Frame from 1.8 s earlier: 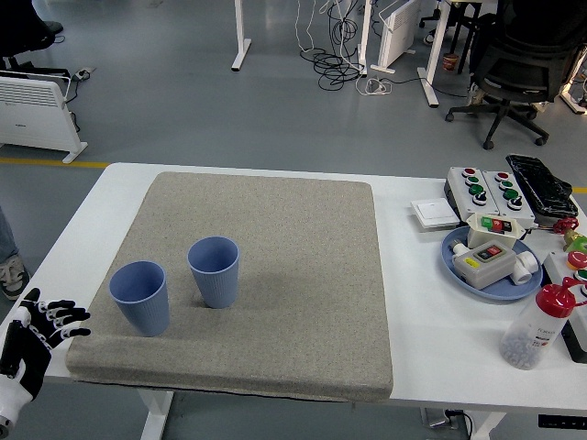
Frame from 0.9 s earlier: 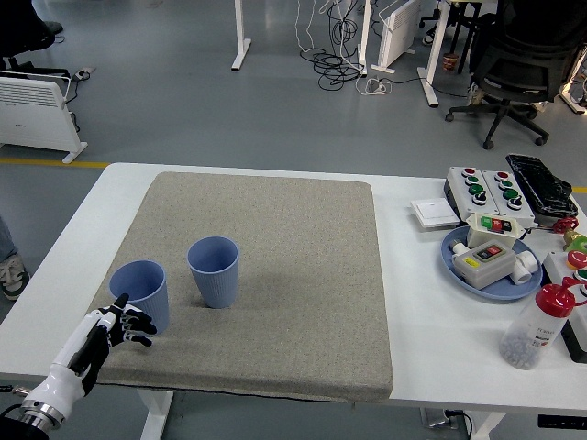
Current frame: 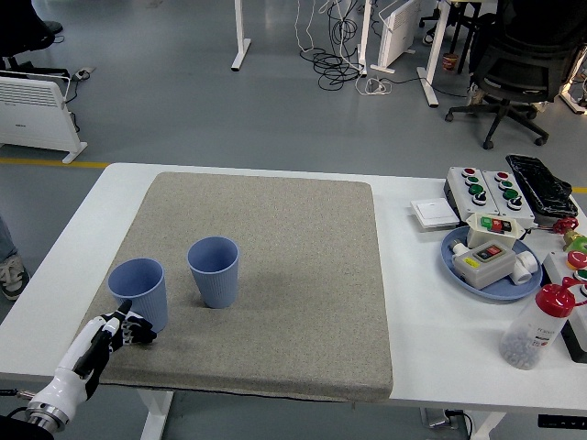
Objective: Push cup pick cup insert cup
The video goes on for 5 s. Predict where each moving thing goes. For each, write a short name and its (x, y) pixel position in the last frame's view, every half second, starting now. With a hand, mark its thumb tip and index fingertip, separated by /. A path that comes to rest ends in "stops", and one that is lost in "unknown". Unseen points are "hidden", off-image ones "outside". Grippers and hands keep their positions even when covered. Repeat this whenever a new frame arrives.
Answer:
blue ribbed plastic cup: (138, 295) (139, 292) (146, 282) (151, 272) (155, 260) (158, 250) (158, 244) (158, 237) (159, 232) (161, 229) (164, 226)
black and white robot hand: (128, 302)/(150, 325) (127, 300)/(150, 323) (137, 289)/(156, 311) (144, 278)/(164, 300) (150, 264)/(169, 285) (154, 252)/(172, 273) (154, 245)/(172, 265) (152, 237)/(171, 257) (154, 235)/(172, 255) (154, 232)/(172, 252) (154, 227)/(172, 247)

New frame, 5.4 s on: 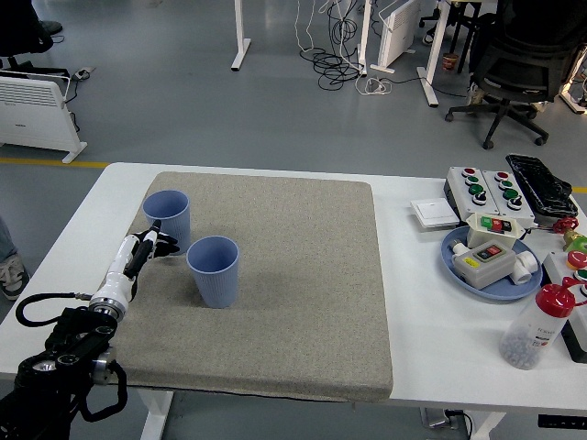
blue ribbed plastic cup: (215, 271) (215, 271) (215, 271) (215, 271) (215, 271) (215, 271) (215, 272) (217, 266) (197, 211) (173, 174) (157, 169)
black and white robot hand: (158, 222)/(176, 241) (143, 221)/(161, 241) (127, 201)/(143, 217) (185, 204)/(186, 188) (236, 267)/(231, 210) (229, 288)/(231, 225) (222, 289)/(229, 233) (222, 281)/(231, 229) (204, 226)/(211, 171) (181, 189)/(185, 134) (165, 181)/(164, 130)

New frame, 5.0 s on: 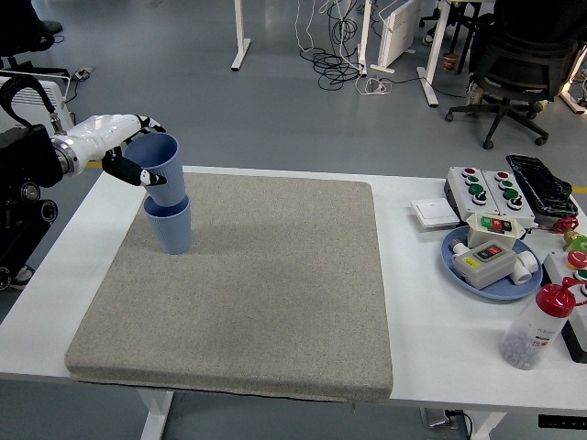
blue ribbed plastic cup: (157, 169) (160, 177) (159, 183) (167, 207) (167, 213) stops
black and white robot hand: (165, 181)/(164, 130) (169, 189)/(168, 139) (168, 197)/(165, 148) (174, 197)/(165, 145) (172, 173)/(154, 122) (136, 149)/(126, 125) (71, 185)/(99, 187) (68, 207)/(101, 207) (60, 212)/(93, 211) (53, 214)/(85, 212) (52, 219)/(83, 216)

